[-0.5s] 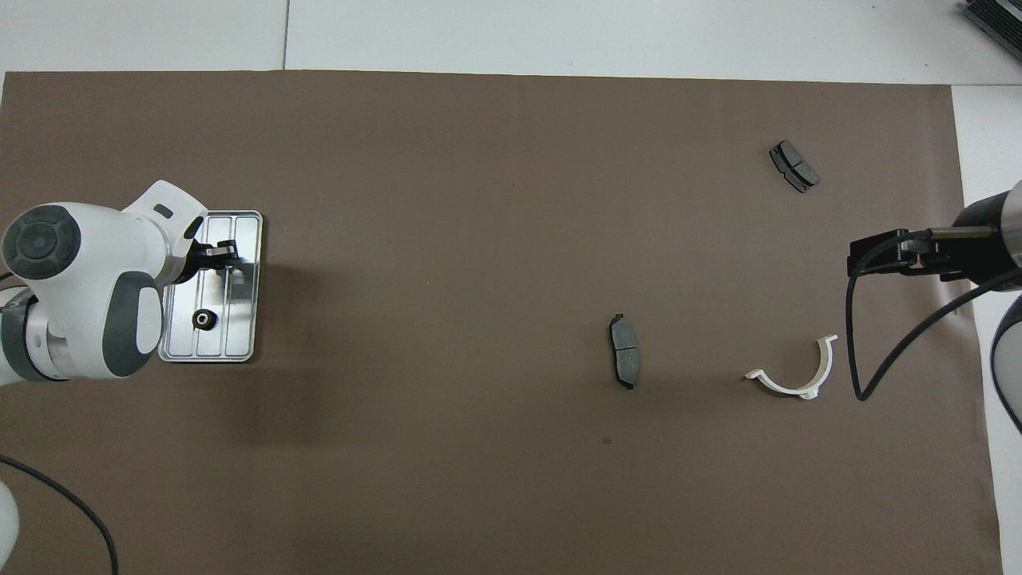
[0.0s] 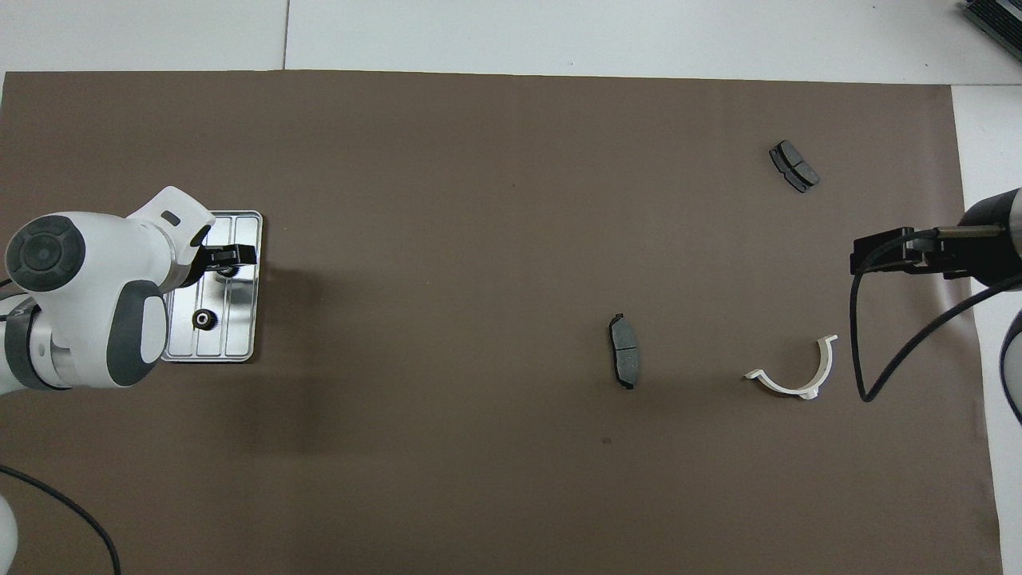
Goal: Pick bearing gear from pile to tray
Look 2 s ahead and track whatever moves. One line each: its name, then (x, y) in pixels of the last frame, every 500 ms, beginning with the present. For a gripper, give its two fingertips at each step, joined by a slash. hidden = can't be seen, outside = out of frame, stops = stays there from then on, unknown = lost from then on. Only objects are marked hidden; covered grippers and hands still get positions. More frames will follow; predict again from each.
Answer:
robot's left gripper: (243, 255)/(193, 261) (202, 249)/(133, 251) (134, 214)/(47, 217) (121, 229)/(28, 231) (115, 255)/(23, 258)

